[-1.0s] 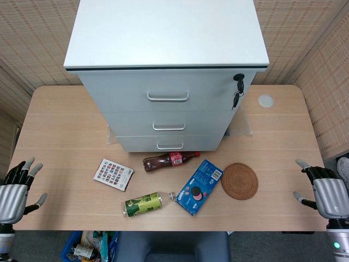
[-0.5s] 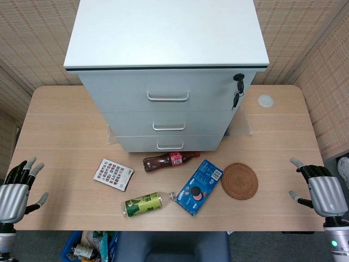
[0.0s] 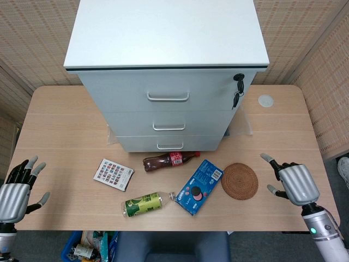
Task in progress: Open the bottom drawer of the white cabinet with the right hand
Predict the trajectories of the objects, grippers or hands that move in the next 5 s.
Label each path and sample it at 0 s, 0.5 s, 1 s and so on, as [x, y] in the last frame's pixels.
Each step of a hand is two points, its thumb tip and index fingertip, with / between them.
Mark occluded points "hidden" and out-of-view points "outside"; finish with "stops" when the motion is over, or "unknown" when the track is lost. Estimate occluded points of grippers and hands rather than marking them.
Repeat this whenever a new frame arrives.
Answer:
white cabinet drawer: [170, 144] [170, 144] [170, 144] [170, 144] [170, 144] [170, 145] [170, 147] [170, 149] [170, 152] [170, 156] [170, 156]
right robot hand: [268, 186]/[261, 154] [230, 179]/[216, 153] [208, 168]/[194, 150] [195, 164]/[181, 146] [189, 162]/[174, 145] [188, 164]/[173, 147] [188, 170]/[171, 153] [189, 173]/[173, 157] [189, 179]/[174, 165] [189, 187]/[174, 172] [190, 191]/[174, 176]

